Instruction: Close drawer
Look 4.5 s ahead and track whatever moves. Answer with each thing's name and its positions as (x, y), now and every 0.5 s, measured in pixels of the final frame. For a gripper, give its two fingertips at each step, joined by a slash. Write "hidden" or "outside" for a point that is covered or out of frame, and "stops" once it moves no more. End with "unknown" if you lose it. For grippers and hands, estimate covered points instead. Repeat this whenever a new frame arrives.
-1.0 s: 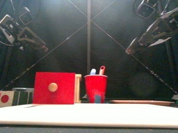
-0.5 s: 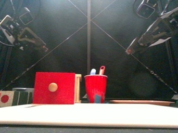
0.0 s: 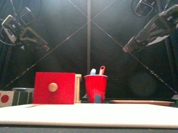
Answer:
red drawer with wooden knob: (55, 88) (55, 88) (55, 88) (55, 88) (55, 88) (55, 88) (56, 88) (59, 89) stops
left gripper: (49, 49)/(47, 51) (55, 51)/(54, 53) (61, 60)/(59, 61) (66, 69)/(64, 70) (70, 75)/(68, 76) (70, 76)/(68, 77) (70, 76)/(68, 77) (70, 76)/(68, 77) (70, 76)/(68, 76) (72, 71)/(69, 72)
right gripper: (123, 50)/(126, 52) (111, 54)/(113, 57) (88, 65)/(91, 68) (65, 76)/(68, 79) (47, 84)/(50, 86) (41, 87)/(44, 90) (45, 90)/(48, 92) (49, 92)/(52, 94) (51, 92)/(53, 93) (55, 72)/(57, 74)

